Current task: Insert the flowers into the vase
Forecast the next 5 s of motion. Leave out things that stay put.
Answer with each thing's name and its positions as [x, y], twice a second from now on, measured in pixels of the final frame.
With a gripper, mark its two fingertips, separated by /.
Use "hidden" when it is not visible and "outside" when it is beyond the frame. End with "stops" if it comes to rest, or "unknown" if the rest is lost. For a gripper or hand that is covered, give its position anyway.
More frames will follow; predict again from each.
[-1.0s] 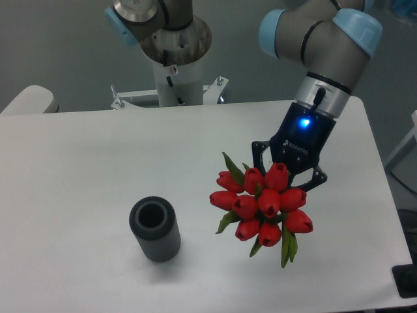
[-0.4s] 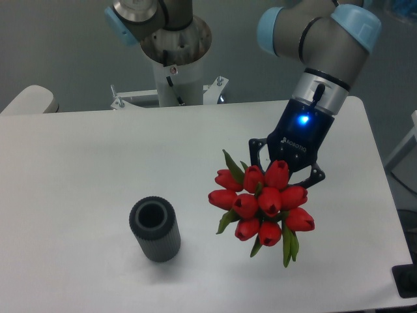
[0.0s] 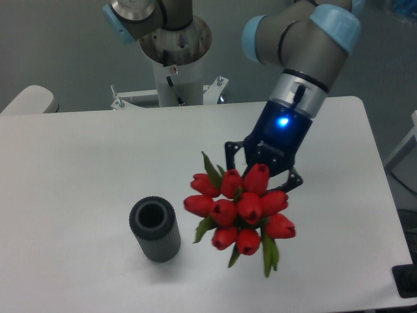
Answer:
red tulip bouquet: [239, 211] [185, 214] [141, 175] [118, 142] [112, 144] [111, 151] [119, 163] [131, 181] [137, 190] [143, 203] [145, 215]
gripper: [246, 215]/[234, 209] [201, 223]/[189, 215] [156, 202]/[146, 192] [130, 179]/[122, 169] [124, 182]/[117, 172] [125, 186]/[118, 176] [128, 193]/[122, 184] [139, 209]/[133, 200] [146, 215]/[139, 205] [158, 223]/[144, 203] [171, 230]/[146, 195]

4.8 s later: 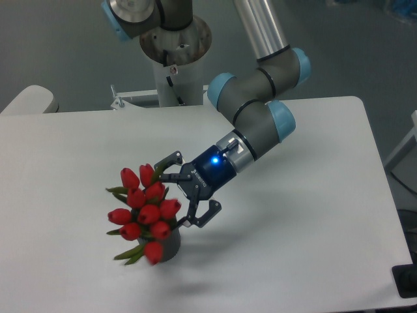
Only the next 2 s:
gripper: [171, 229]/[146, 194] [179, 229]/[153, 195] [216, 217]/[186, 188] [264, 217]/[231, 193] [339, 213]/[299, 194]

